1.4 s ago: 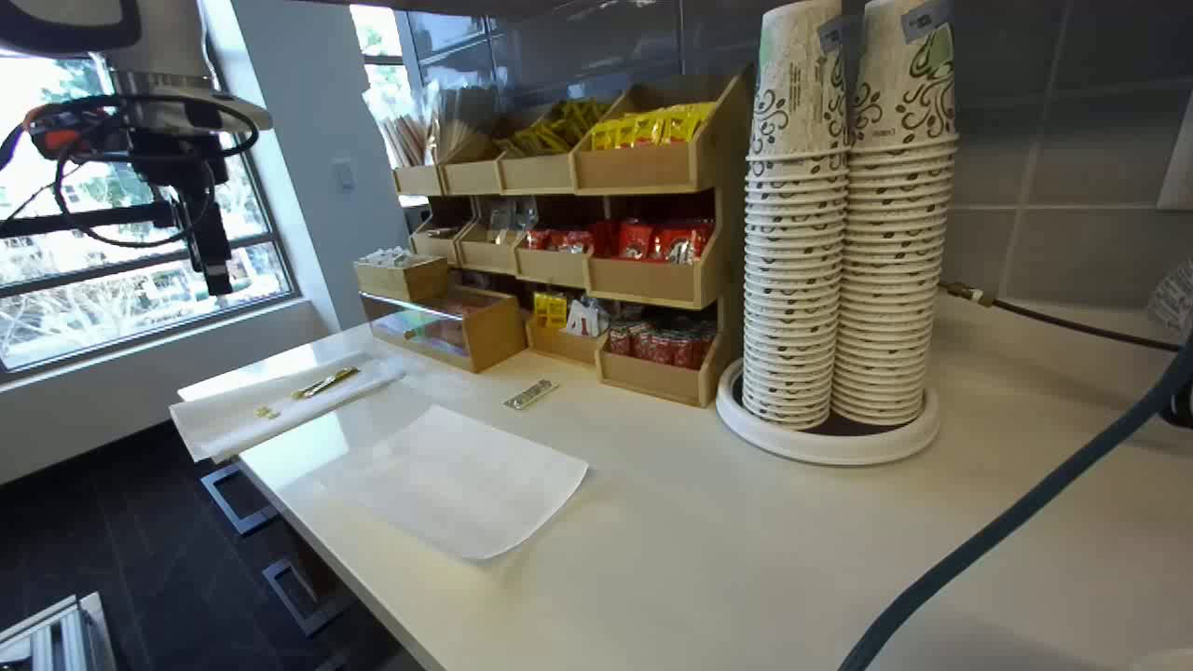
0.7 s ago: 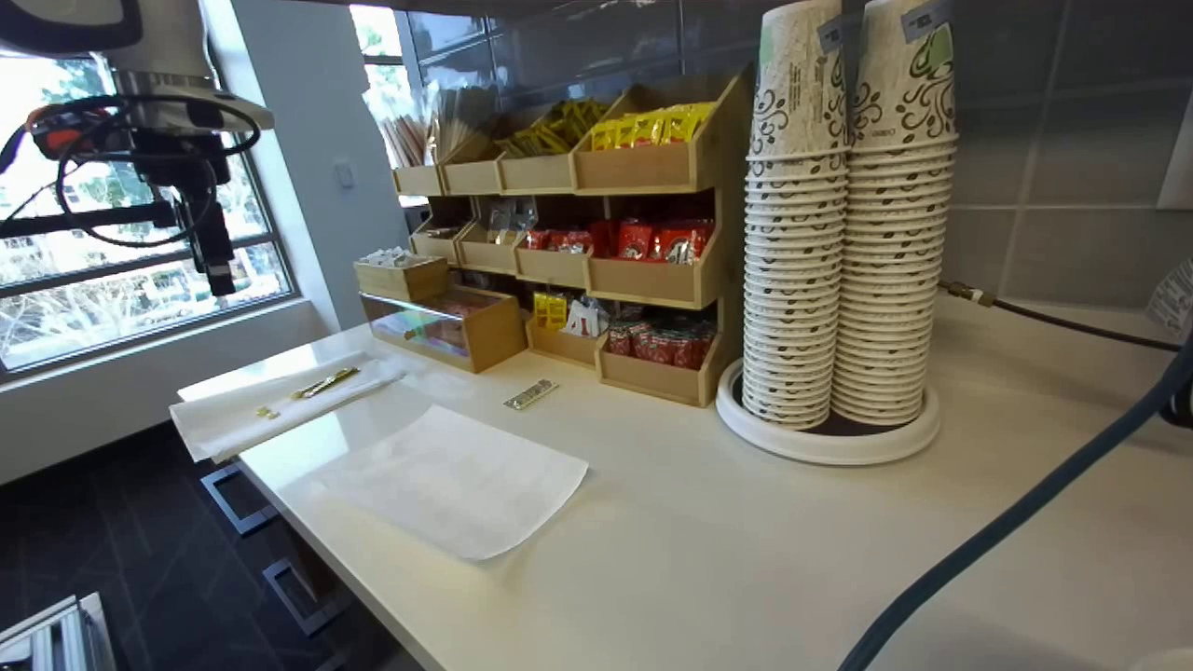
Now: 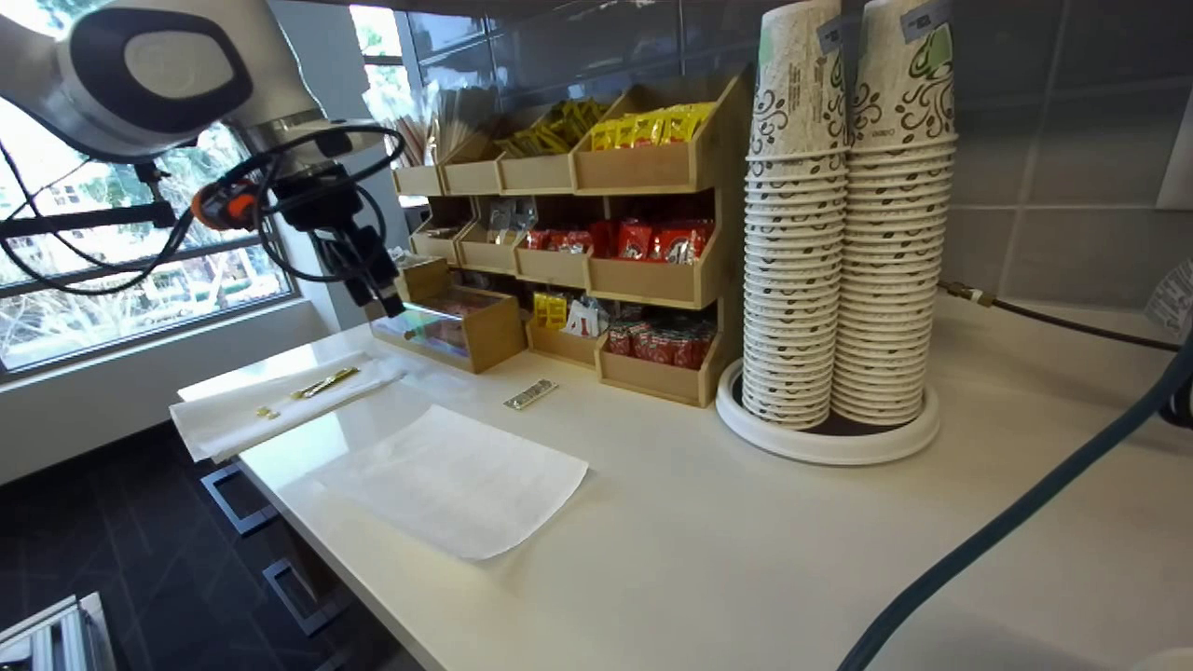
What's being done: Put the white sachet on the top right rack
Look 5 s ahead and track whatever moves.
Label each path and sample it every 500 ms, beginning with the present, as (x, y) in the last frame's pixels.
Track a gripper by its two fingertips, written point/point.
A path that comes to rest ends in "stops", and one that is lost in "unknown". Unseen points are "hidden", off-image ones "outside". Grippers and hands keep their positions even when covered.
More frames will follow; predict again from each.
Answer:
white sachet: (529, 395) (529, 395) (529, 395) (529, 395) (529, 395) (529, 395) (530, 395) (535, 389) (528, 355) (509, 315) (497, 291)
gripper: (396, 314)/(368, 304) (426, 327)/(397, 315) (475, 339)/(447, 322) (510, 366)/(480, 345) (538, 377)/(506, 358) (557, 390)/(528, 374) (562, 390)/(547, 382) (558, 384)/(558, 384) (557, 355)/(557, 355) (533, 303)/(533, 303) (523, 279)/(522, 279)

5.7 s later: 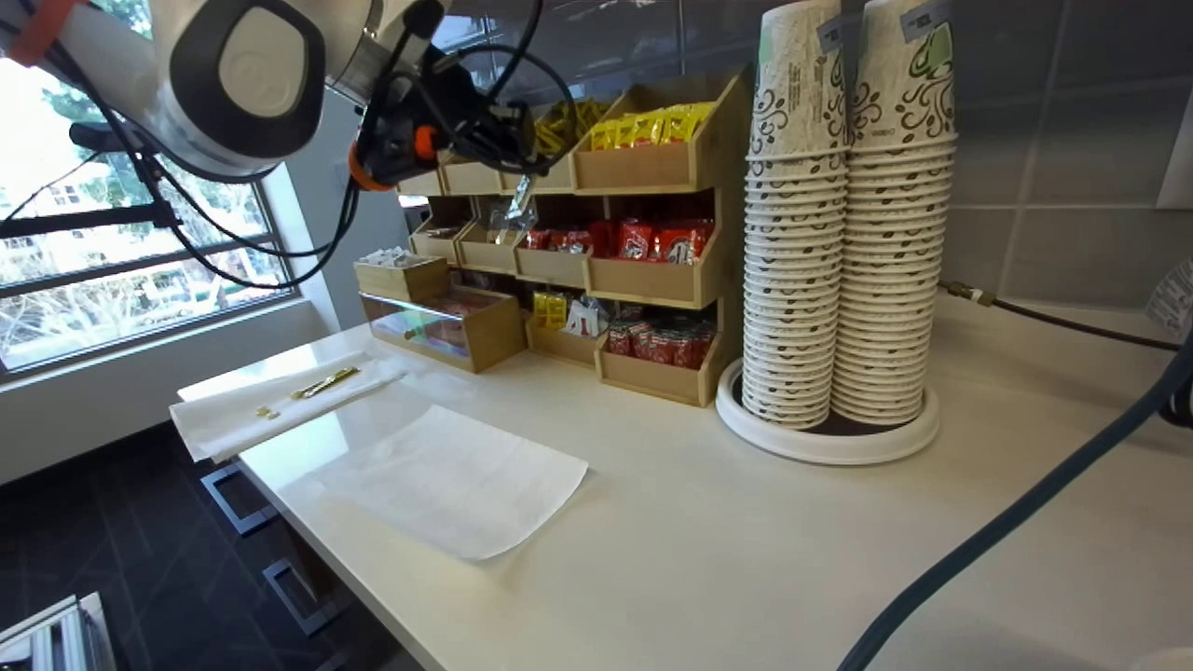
white sachet: (520, 194) (532, 119) (553, 103) (577, 105) (598, 115) (605, 124) (602, 129) stops
gripper: (545, 171)/(545, 171) (554, 82)/(553, 82) (556, 61)/(555, 62) (589, 68)/(588, 68) (606, 81)/(606, 82) (623, 85)/(615, 88) (636, 82)/(598, 97) (658, 93)/(603, 115) (658, 79)/(602, 103) (604, 92)/(552, 113) (546, 77)/(491, 92)

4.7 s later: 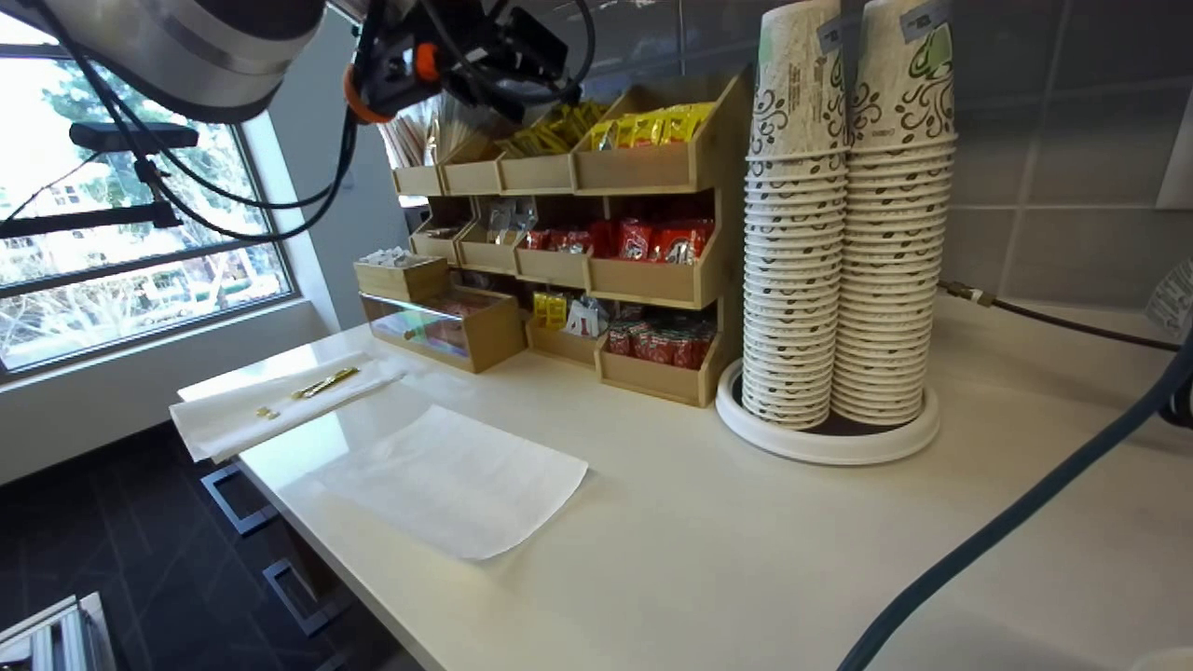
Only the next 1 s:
gripper: (578, 100)/(526, 117) (530, 62)/(474, 77) (479, 59)/(418, 65)

